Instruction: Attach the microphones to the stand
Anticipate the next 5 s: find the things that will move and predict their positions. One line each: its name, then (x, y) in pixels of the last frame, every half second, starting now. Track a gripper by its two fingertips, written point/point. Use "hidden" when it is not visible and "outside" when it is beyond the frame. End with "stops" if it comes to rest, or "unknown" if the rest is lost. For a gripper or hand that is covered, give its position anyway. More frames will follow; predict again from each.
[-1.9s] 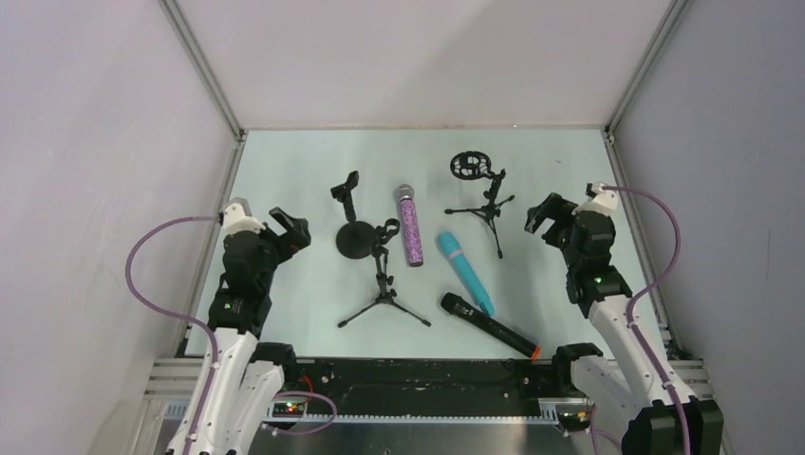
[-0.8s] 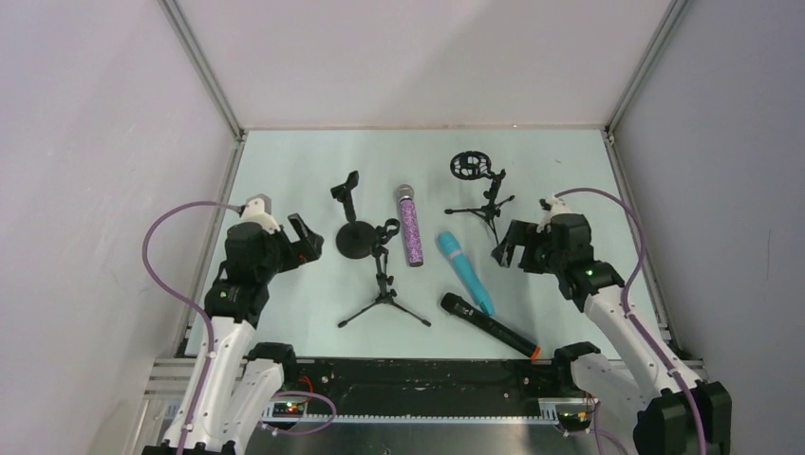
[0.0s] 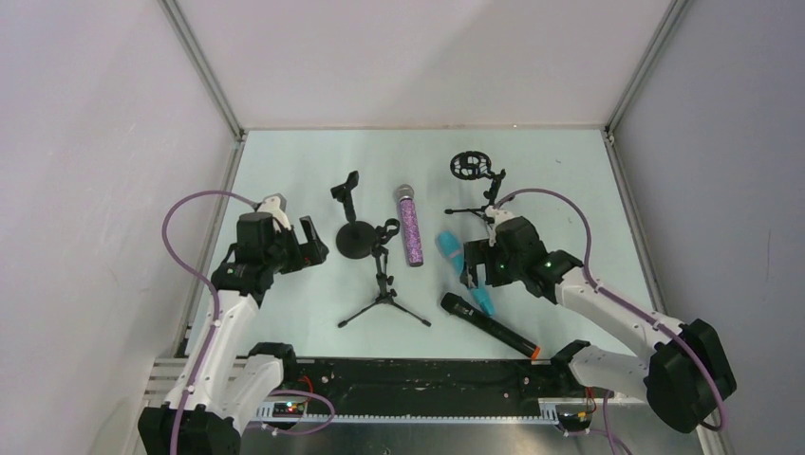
black microphone with orange end: (489, 326) (489, 326) (489, 326) (487, 325) (483, 319) (496, 297) (516, 294) (529, 292) (524, 294) stops
robot's left gripper: (293, 258)/(326, 249) (293, 258)/(326, 249) (292, 258)/(325, 249) (292, 257)/(325, 249) (292, 257)/(325, 248) (292, 257)/(325, 248) (292, 257)/(325, 248) (290, 257)/(324, 248) (289, 257)/(323, 248) (282, 257)/(317, 247) (262, 236)/(299, 225)
robot's right gripper: (461, 279)/(493, 272) (444, 305)/(471, 289) (442, 316)/(465, 297) (442, 310)/(456, 298) (440, 295)/(455, 284) (463, 261)/(480, 255) (508, 247)/(527, 249) (511, 247)/(528, 251) (506, 246)/(533, 253) (506, 239)/(535, 246) (499, 243)/(529, 249)

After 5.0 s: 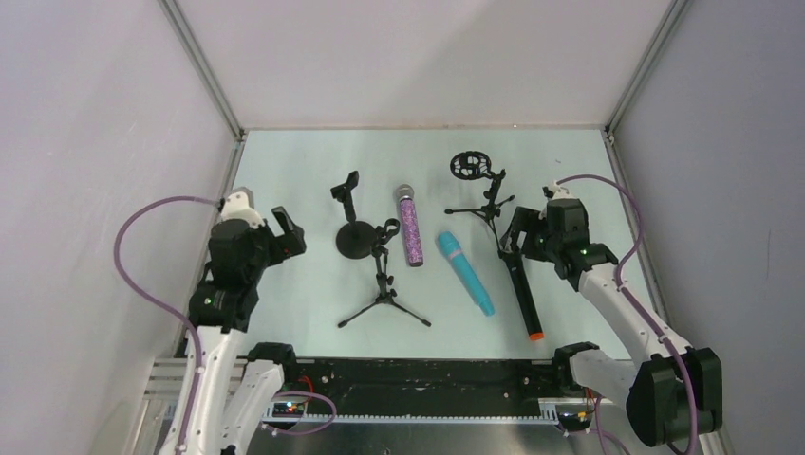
purple glitter microphone: (410, 225) (410, 225) (410, 225) (410, 225) (410, 225) (410, 225) (410, 225) (410, 225) (421, 224) (430, 224) (434, 224)
robot's left gripper: (263, 241)/(300, 229) (296, 222)/(327, 218) (325, 223)/(349, 225) (361, 224)/(386, 227) (378, 226)/(401, 231) (381, 232)/(395, 237) (389, 239)/(399, 246) (401, 248)/(406, 259) (411, 250)/(413, 262) (399, 251)/(401, 264) (404, 245)/(406, 257)
robot's right gripper: (501, 241)/(531, 247) (488, 253)/(516, 259) (480, 265)/(507, 271) (479, 268)/(506, 274) stops

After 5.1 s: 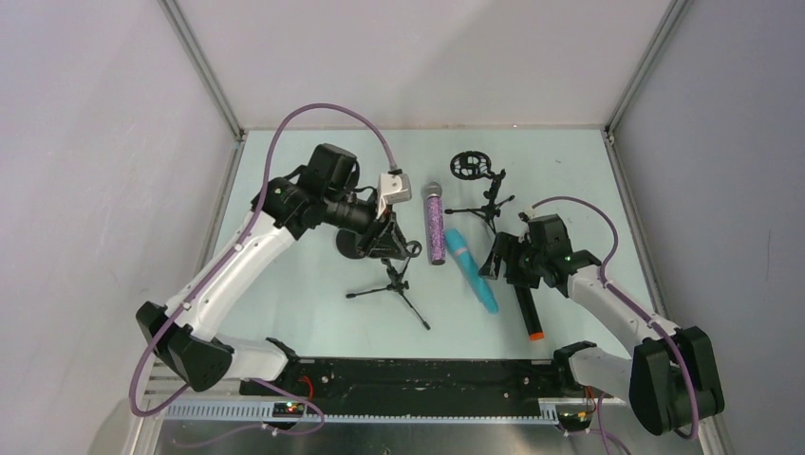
robot's left gripper: (405, 244)/(406, 256) (408, 236)/(410, 247) (400, 218)/(409, 247) (375, 196)/(391, 234) (302, 182)/(340, 213) (287, 246)/(327, 253) (290, 269)/(326, 264) (289, 267)/(325, 262) (291, 264)/(328, 261) stops
robot's right gripper: (480, 273)/(506, 279) (480, 272)/(506, 278) (478, 273)/(504, 279) (478, 274)/(503, 279) (476, 274)/(502, 280) (473, 278)/(500, 282) (469, 269)/(500, 267) (459, 259)/(488, 251) (460, 266)/(479, 258) stops

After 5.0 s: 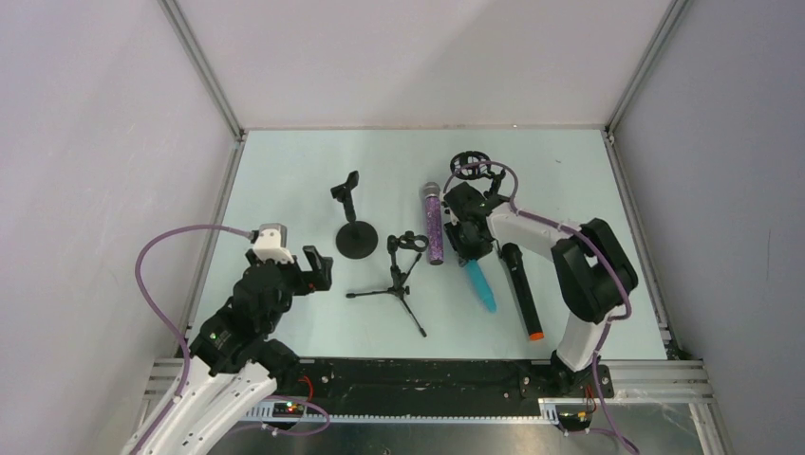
blue microphone: (473, 268) (486, 251) (504, 252) (525, 266) (501, 258) (491, 252) (481, 233) (478, 211) (476, 199) (453, 198) (443, 200)
robot's left gripper: (293, 259)/(330, 257) (290, 258)/(327, 258) (294, 259)/(330, 260) (305, 261)/(340, 266) (312, 258)/(346, 268) (345, 226)/(374, 254) (375, 180)/(400, 217) (386, 193)/(407, 231) (399, 217)/(409, 260) (401, 225)/(409, 266) (400, 230)/(407, 262)
robot's right gripper: (462, 263)/(473, 258) (473, 236)/(486, 232) (493, 253)/(504, 246) (513, 262)/(523, 255) (487, 252)/(498, 244) (476, 251)/(486, 244) (468, 234)/(478, 225) (464, 209)/(472, 198) (465, 201)/(473, 186) (441, 199)/(447, 184) (427, 201)/(433, 186)

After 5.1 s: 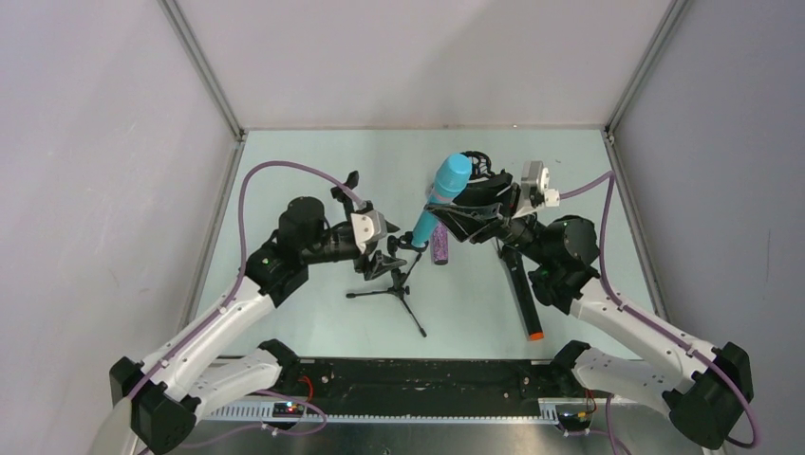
robot's right gripper: (427, 202)/(434, 186) (430, 203)/(437, 187) (430, 201)/(437, 186) (429, 204)/(437, 189) (427, 207)/(435, 193) (426, 208)/(434, 194) (423, 209)/(430, 195) (417, 210)/(425, 196) (414, 210)/(422, 196) (406, 242)/(426, 212) (414, 263)/(430, 226)

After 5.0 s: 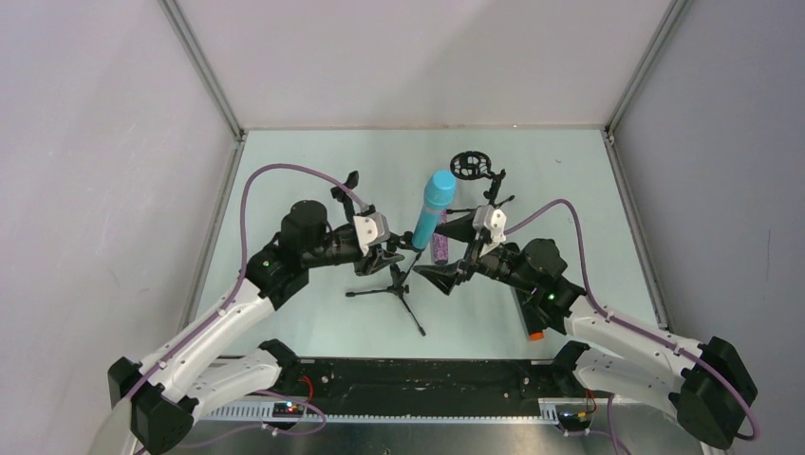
robot's left gripper: (400, 240)/(404, 256) (400, 241)/(404, 257) (400, 241)/(404, 257) (397, 230)/(406, 268) (387, 221)/(399, 265) (382, 221)/(391, 244) (404, 216)/(406, 223) (408, 223)/(409, 226) (406, 229)/(406, 230) (391, 217)/(391, 217) (398, 222)/(398, 222)
robot's right gripper: (414, 265)/(429, 228) (416, 269)/(424, 235) (407, 259)/(411, 236) (407, 249)/(409, 237) (406, 248)/(409, 233) (406, 259)/(412, 230) (418, 261)/(430, 227) (433, 276)/(448, 246) (436, 278)/(452, 249) stops

